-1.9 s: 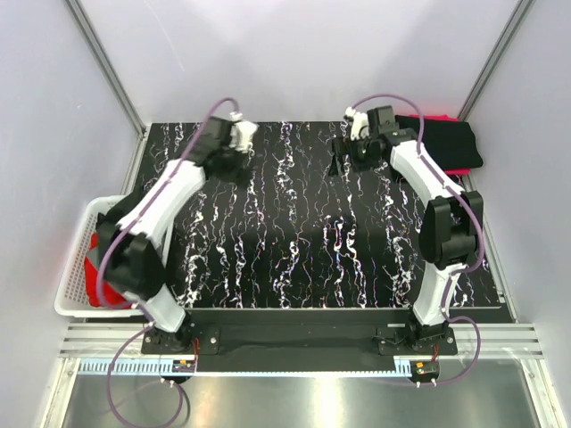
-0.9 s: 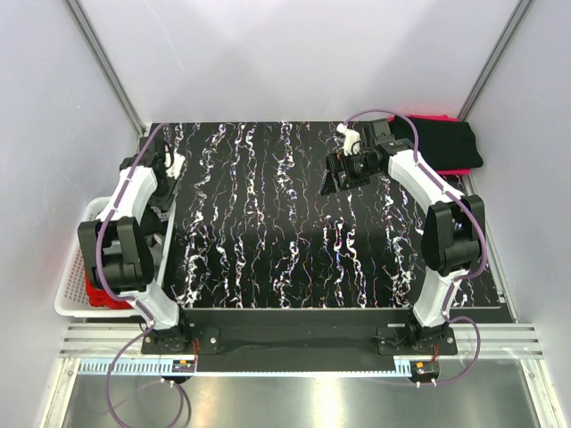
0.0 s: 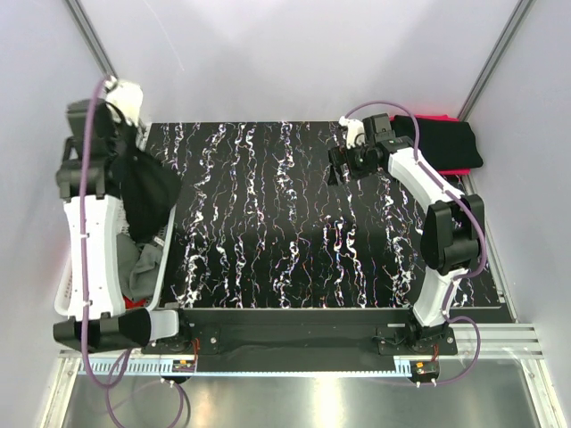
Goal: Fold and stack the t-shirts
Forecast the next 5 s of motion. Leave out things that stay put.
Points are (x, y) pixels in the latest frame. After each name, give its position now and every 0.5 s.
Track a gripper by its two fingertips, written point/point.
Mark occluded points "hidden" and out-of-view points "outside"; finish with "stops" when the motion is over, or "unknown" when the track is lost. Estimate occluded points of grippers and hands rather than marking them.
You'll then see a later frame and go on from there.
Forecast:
black t-shirt: (143, 189) (176, 145) (235, 159) (269, 169) (315, 188) (330, 200) (331, 202) (331, 200) (338, 191) (342, 187) (313, 188)
left gripper: (129, 143)/(134, 144) (164, 68)/(169, 67) (244, 79)/(249, 76) (289, 90)/(294, 87) (311, 116)/(331, 99) (272, 165)/(290, 153) (253, 190)/(268, 181) (252, 200)/(269, 190) (254, 209)/(272, 202) (258, 208)/(267, 206) (234, 174)/(239, 173)
right gripper: (328, 185)/(343, 182) (343, 157)/(354, 158) (354, 157)/(364, 161) (348, 167)/(364, 178) (351, 176)/(368, 191) (358, 201)/(375, 211) (359, 233)/(378, 242) (366, 220)/(375, 224) (366, 171)/(371, 173) (364, 145)/(368, 147) (371, 141)/(375, 145)

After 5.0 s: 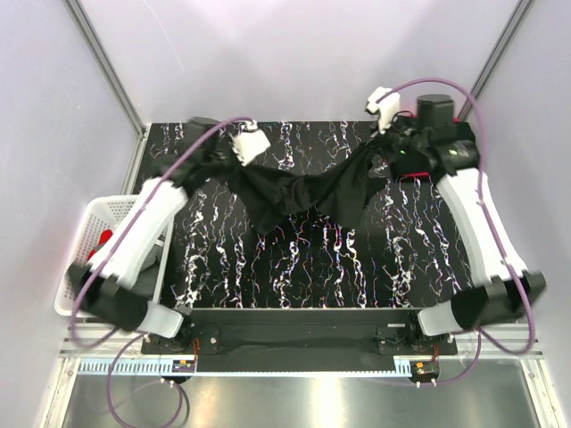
black t-shirt: (310, 188) (304, 212) (303, 219) (303, 217) stops
left gripper: (232, 170)/(236, 169) (238, 174)/(242, 173) (237, 180)/(241, 178) (237, 188)/(241, 185) (238, 187)/(242, 185) (237, 178)/(242, 176) (249, 162)/(255, 160) (244, 170)/(252, 164) (241, 178)/(252, 169) (241, 178)/(254, 169) (244, 177)/(257, 167)

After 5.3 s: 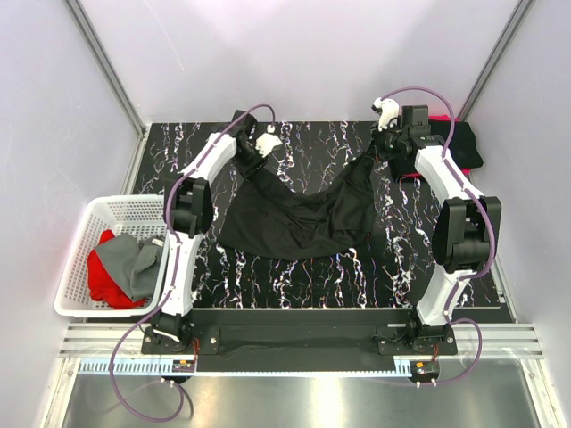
black t-shirt: (300, 214) (300, 214) (299, 212) (299, 212) (298, 210) (298, 208) (297, 206) (299, 198) (302, 151) (309, 145) (311, 190)
left gripper: (247, 178)/(260, 169) (248, 178)/(260, 169) (248, 173)/(258, 167) (248, 173)/(258, 166) (249, 169)/(257, 164) (250, 165)/(256, 162) (246, 156)/(251, 153) (235, 143)/(239, 141) (207, 112)/(211, 109) (192, 92)/(196, 89) (215, 129)/(219, 126)
right gripper: (371, 151)/(375, 153) (371, 151)/(375, 153) (371, 151)/(375, 153) (371, 151)/(375, 153) (371, 151)/(375, 153) (371, 151)/(375, 153) (371, 151)/(375, 153) (381, 133)/(385, 136) (409, 91)/(412, 95) (423, 80)/(426, 85) (396, 116)/(403, 125)

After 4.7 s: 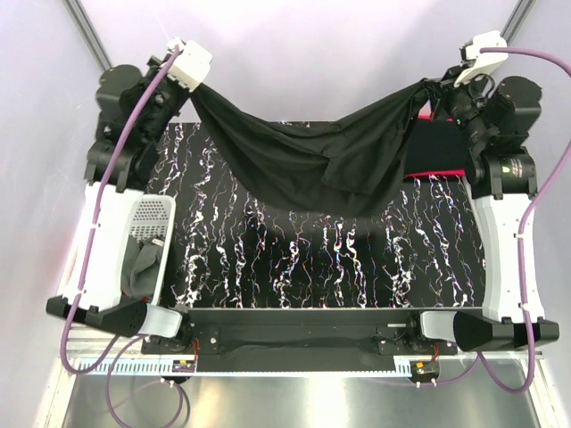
black t-shirt: (312, 156) (310, 207) (309, 207) (309, 207) (309, 207) (309, 207) (309, 206) (302, 183) (300, 187) stops
left gripper: (191, 92)/(195, 88) (227, 148)/(232, 146) (234, 149)/(239, 147) (239, 152)/(244, 150) (239, 152)/(244, 151) (239, 152)/(244, 151) (239, 152)/(244, 150) (238, 142)/(243, 140) stops
right gripper: (424, 82)/(426, 87) (381, 134)/(391, 145) (364, 183)/(377, 187) (351, 215)/(368, 214) (350, 214)/(367, 213) (350, 214)/(365, 213) (357, 200)/(364, 203) (359, 140)/(363, 144) (354, 161)/(367, 169) (354, 158)/(370, 166) (355, 188)/(370, 196)

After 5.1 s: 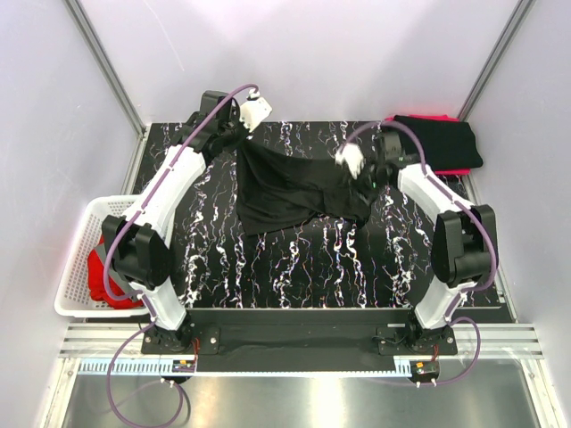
left gripper: (241, 142)/(245, 140) (242, 143)/(246, 141) (243, 144)/(248, 143) (246, 146)/(250, 144) (248, 147)/(253, 145) (250, 148)/(255, 146) (253, 148)/(257, 146) stops
right gripper: (355, 193)/(369, 202) (356, 212)/(371, 215) (358, 205)/(373, 209) (358, 208)/(373, 213) (358, 209)/(373, 214) (360, 206)/(370, 209) (362, 204)/(369, 207) (362, 196)/(368, 199) (362, 190)/(367, 193) (360, 185)/(366, 188) (363, 166)/(368, 169)

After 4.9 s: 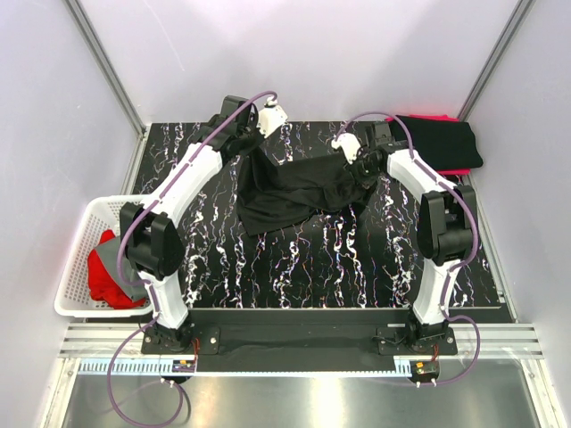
black t-shirt: (302, 186) (313, 177) (319, 135) (324, 154) (325, 220) (311, 226) (307, 220) (307, 206) (308, 198) stops
left gripper: (255, 148)/(260, 146) (250, 135)/(255, 132) (209, 104)/(214, 100) (151, 95)/(156, 92) (175, 131)/(181, 128) (210, 153)/(215, 152) (223, 152)/(228, 150) (226, 146)/(230, 144) (225, 140)/(229, 138) (230, 149)/(235, 147) (230, 149)/(235, 147)
right gripper: (358, 178)/(363, 181) (384, 114)/(388, 118) (423, 66)/(426, 71) (483, 76)/(486, 81) (470, 90)/(473, 95) (407, 111)/(411, 115) (381, 119)/(385, 122) (367, 107)/(370, 109) (364, 107)/(368, 110) (372, 129)/(376, 132) (381, 126)/(385, 128)

